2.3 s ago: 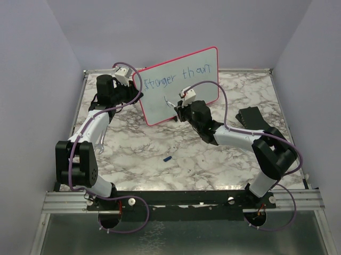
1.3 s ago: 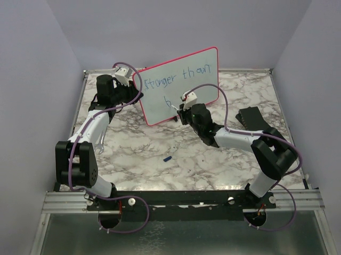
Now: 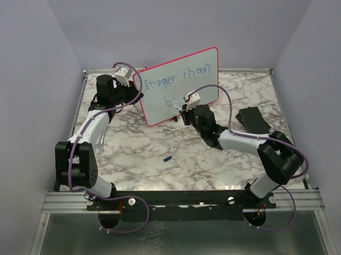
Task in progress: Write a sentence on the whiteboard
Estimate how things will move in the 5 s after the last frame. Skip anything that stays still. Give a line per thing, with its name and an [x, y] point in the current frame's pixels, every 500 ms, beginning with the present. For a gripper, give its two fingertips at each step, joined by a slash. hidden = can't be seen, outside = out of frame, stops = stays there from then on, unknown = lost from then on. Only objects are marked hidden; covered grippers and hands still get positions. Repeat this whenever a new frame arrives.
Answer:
robot's right gripper: [182, 110]/[182, 109] [182, 108]/[183, 107] [180, 106]/[181, 106] [182, 106]/[182, 105] [182, 105]/[183, 105] [181, 105]/[182, 105] [182, 105]/[183, 104] [182, 105]/[183, 104] [183, 103]/[184, 102] [183, 102]/[183, 102] [180, 104]/[180, 104]

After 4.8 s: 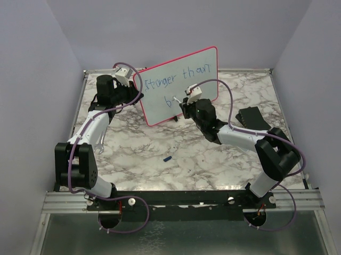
white marker pen: [181, 103] [181, 107] [181, 109] [182, 109] [183, 108] [183, 107] [188, 103] [192, 100] [190, 100] [190, 99] [191, 96]
robot's right gripper: [181, 103]/[182, 103] [179, 106]/[179, 106] [183, 109]/[183, 108] [182, 109]/[183, 108] [184, 108]/[185, 108] [184, 107]/[184, 107] [187, 103]/[188, 103] [194, 100]/[194, 100] [190, 100]/[191, 99] [191, 99]/[191, 99] [192, 97]/[193, 97]

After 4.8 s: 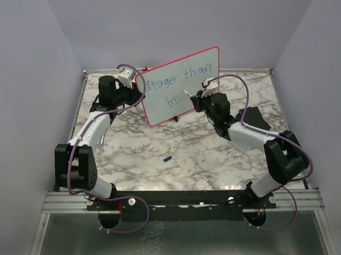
white marker pen: [192, 97] [191, 95] [191, 95] [191, 100] [192, 106] [191, 104] [191, 101] [191, 100] [191, 97] [192, 97] [190, 100]
robot's right gripper: [192, 97]/[193, 96] [192, 95]/[193, 95] [190, 96]/[191, 95] [191, 100]/[192, 100] [192, 107]/[193, 107] [192, 108]/[192, 108] [191, 102]/[192, 102] [191, 100]/[192, 99] [191, 96]/[192, 96] [192, 97]/[193, 97] [190, 102]/[191, 101]

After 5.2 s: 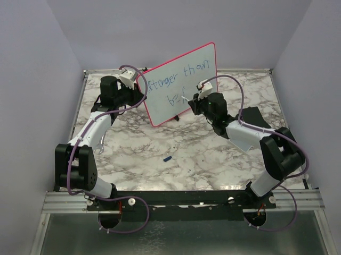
white marker pen: [189, 101] [191, 100] [193, 99] [194, 99] [195, 98] [196, 98] stops
robot's left gripper: [144, 96]/[146, 96] [144, 96]/[146, 96] [144, 96]/[146, 96] [144, 96]/[146, 97] [141, 98]/[147, 100] [138, 97]/[149, 102] [136, 99]/[148, 102] [136, 99]/[146, 101] [137, 100]/[145, 101] [138, 100]/[144, 101] [141, 101]/[145, 102]
robot's right gripper: [189, 101]/[190, 101] [190, 100]/[191, 100] [193, 99]/[194, 98] [194, 98]/[195, 98] [195, 99]/[196, 98] [197, 98]/[197, 98] [199, 97]/[200, 96] [197, 97]/[198, 97] stops

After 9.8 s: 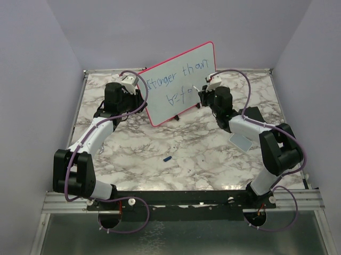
white marker pen: [199, 92] [200, 95] [200, 96] [201, 93] [201, 91] [203, 91] [205, 91] [204, 92] [204, 91] [204, 90] [206, 88]
robot's right gripper: [200, 92]/[201, 92] [201, 95]/[202, 94] [201, 97]/[202, 96] [201, 92]/[201, 92] [202, 91]/[203, 91] [204, 91]/[205, 91] [206, 91]/[207, 90] [206, 92]/[206, 92] [205, 91]/[206, 91] [205, 91]/[206, 91] [206, 88]/[207, 88]

